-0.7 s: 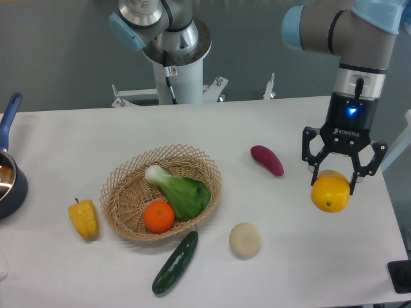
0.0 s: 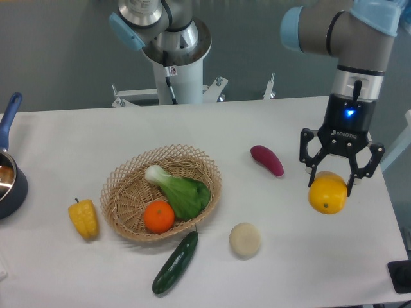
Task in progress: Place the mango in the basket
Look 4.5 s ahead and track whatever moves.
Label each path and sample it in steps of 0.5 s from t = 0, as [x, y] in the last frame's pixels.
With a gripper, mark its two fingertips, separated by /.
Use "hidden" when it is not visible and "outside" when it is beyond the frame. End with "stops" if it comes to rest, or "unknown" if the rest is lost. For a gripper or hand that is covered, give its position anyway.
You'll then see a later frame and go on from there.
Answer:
yellow mango: [328, 193] [296, 199] [250, 196] [207, 187] [183, 185] [179, 193] [177, 200] [177, 202] [180, 203] [182, 203]
gripper: [348, 188]/[328, 184] [327, 199]/[308, 194] [279, 195]/[261, 190] [217, 183]/[202, 178] [197, 185]/[183, 180] [197, 193]/[183, 187] [196, 200]/[183, 195] [194, 200]/[180, 194] [206, 203]/[173, 189] [214, 203]/[180, 189]

